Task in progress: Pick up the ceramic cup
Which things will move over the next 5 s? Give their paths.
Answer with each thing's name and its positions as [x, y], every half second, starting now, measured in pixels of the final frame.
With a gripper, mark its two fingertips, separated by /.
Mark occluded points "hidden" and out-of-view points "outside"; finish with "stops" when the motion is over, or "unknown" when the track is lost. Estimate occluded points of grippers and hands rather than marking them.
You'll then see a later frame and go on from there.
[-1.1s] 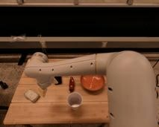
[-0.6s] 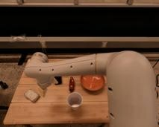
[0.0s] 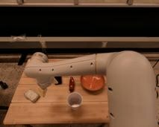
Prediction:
white ceramic cup: [75, 101] [75, 101] [75, 101] [75, 101] [75, 101] [75, 101] [75, 101] [75, 101] [75, 102] [75, 100] [72, 96]
robot's right gripper: [44, 96]/[56, 83] [44, 96]/[56, 83] [44, 96]/[56, 83] [46, 98]/[60, 84] [49, 106]/[64, 91] [56, 112]/[71, 98] [56, 113]/[71, 101] [59, 113]/[73, 101] [67, 109]/[73, 104] [69, 105]/[70, 104] [66, 100]/[67, 99]

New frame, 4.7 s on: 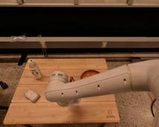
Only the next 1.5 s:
white ceramic cup: [74, 99] [70, 95] stops
robot's right gripper: [68, 103]/[69, 102] [65, 99]/[66, 98] stops

